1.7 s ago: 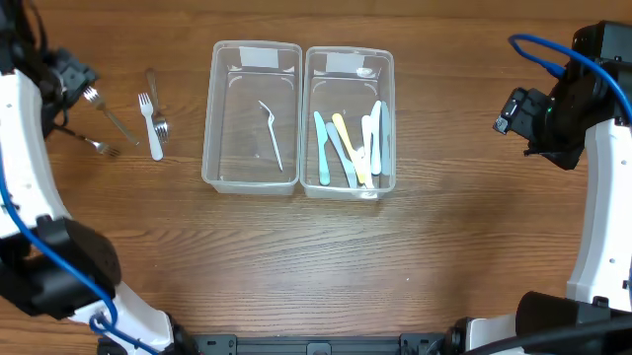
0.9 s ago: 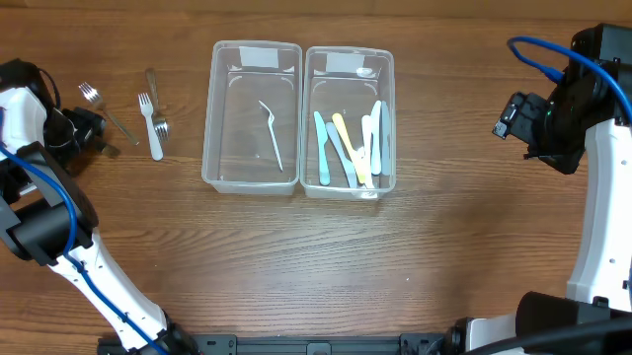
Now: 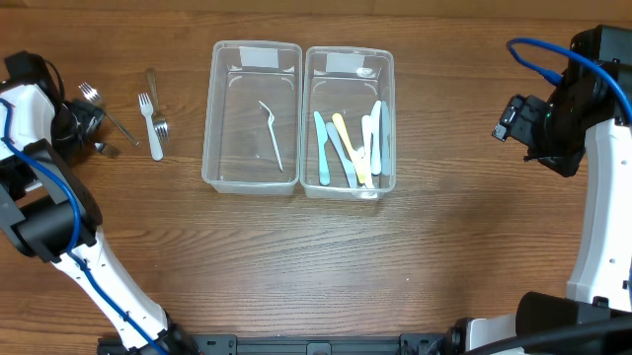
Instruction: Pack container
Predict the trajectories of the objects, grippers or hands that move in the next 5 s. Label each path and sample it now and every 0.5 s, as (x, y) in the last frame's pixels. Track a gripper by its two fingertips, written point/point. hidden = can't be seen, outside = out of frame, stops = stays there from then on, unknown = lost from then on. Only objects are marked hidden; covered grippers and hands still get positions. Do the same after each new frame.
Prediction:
small metal fork: (89, 142) (89, 142) (85, 144) (84, 147) (134, 138) (216, 123) (265, 116) (263, 124) (262, 131) stops
left gripper: (76, 145)/(86, 129) (77, 146)/(87, 132) (78, 145)/(84, 138) (79, 145)/(83, 141) (129, 137)/(134, 133) (213, 123)/(218, 121) (240, 115)/(247, 112) (184, 117)/(193, 110) (128, 118)/(140, 107) (96, 120)/(110, 106) (99, 120)/(112, 107)

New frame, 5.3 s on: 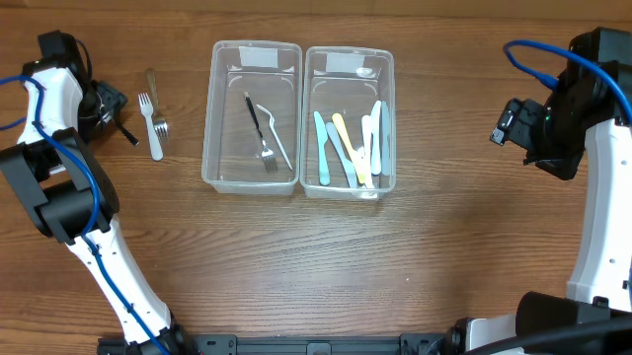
shiny metal fork: (108, 112) (102, 121) (100, 125) (100, 126) (100, 128) (100, 130) (158, 110) (255, 67) (279, 99) (275, 124) (276, 130)
left gripper: (99, 119)/(111, 107) (97, 122)/(104, 116) (96, 125)/(101, 120) (96, 126)/(100, 122) (95, 127)/(99, 123) (95, 128)/(99, 124) (153, 106)/(157, 103) (252, 61)/(257, 61) (277, 93)/(281, 93) (270, 105)/(281, 105) (211, 87)/(228, 87)

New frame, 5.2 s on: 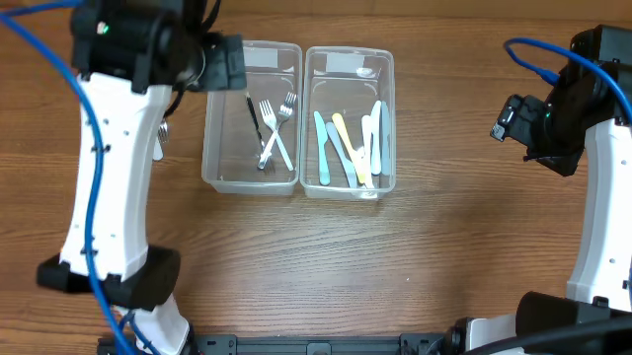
left gripper: (174, 75)/(192, 75) (164, 134)/(182, 132) (127, 120)/(142, 114) (117, 116)/(132, 108) (127, 118)/(142, 111) (136, 120)/(151, 114) (138, 119)/(153, 112) (139, 123)/(154, 116) (141, 126)/(155, 120) (140, 130)/(151, 125) (138, 132)/(147, 128)

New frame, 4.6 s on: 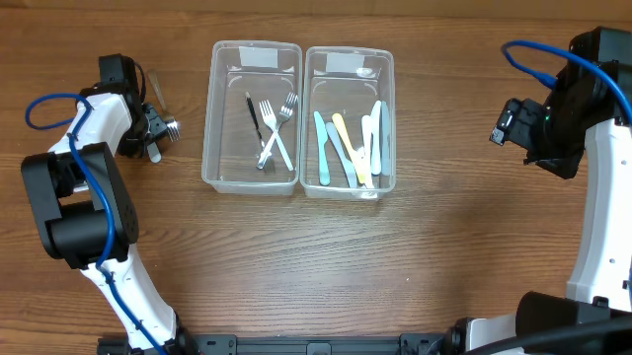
white plastic fork: (145, 130) (143, 131) (141, 133) (140, 138) (134, 143) (129, 146) stops
left gripper: (139, 131)/(149, 126) (138, 132)/(146, 128) (137, 132)/(143, 128) (135, 133)/(140, 130) (128, 111)/(139, 106) (97, 103)/(112, 95) (85, 117)/(99, 106) (105, 115)/(119, 104) (112, 117)/(126, 107) (112, 126)/(126, 117) (112, 132)/(125, 124)

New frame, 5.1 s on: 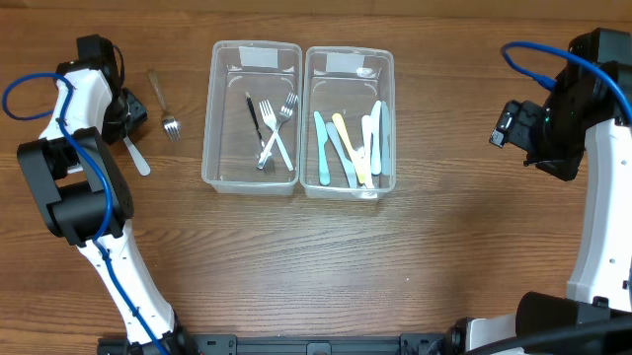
white plastic fork: (129, 146) (129, 142) (125, 141) (124, 147) hidden (267, 112) (257, 135) stops
left gripper: (113, 132)/(124, 124) (115, 131)/(123, 126) (118, 129)/(123, 127) (123, 129)/(128, 127) (185, 76)/(190, 75) (270, 94)/(275, 95) (267, 96)/(283, 97) (115, 41)/(131, 34) (135, 72)/(151, 67) (155, 104)/(171, 100) (155, 104)/(171, 100)

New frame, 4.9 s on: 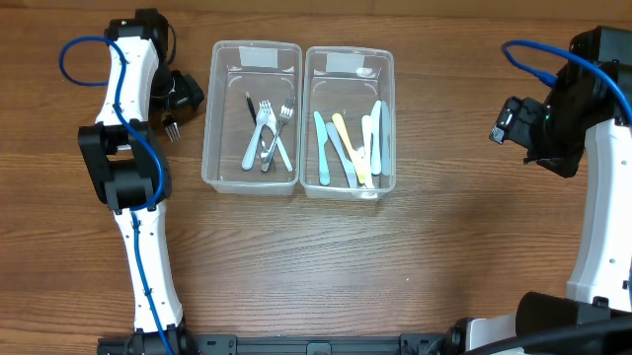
metal fork with broad handle: (164, 107) (164, 107) (164, 107) hidden hidden hidden (270, 97) (277, 116) (280, 122) stops
left gripper: (155, 104)/(171, 100) (157, 104)/(170, 100) (161, 106)/(166, 104) (169, 89)/(173, 87) (176, 73)/(181, 71) (184, 57)/(189, 55) (259, 90)/(264, 89) (267, 103)/(281, 103) (238, 72)/(256, 71) (184, 57)/(202, 52) (134, 71)/(153, 63)
right gripper: (523, 137)/(530, 123) (523, 137)/(530, 123) (523, 137)/(530, 123) (523, 135)/(530, 121) (523, 133)/(530, 119) (523, 131)/(530, 117) (523, 131)/(530, 117) (523, 124)/(530, 110) (522, 91)/(529, 77) (518, 95)/(525, 82) (513, 138)/(519, 124)

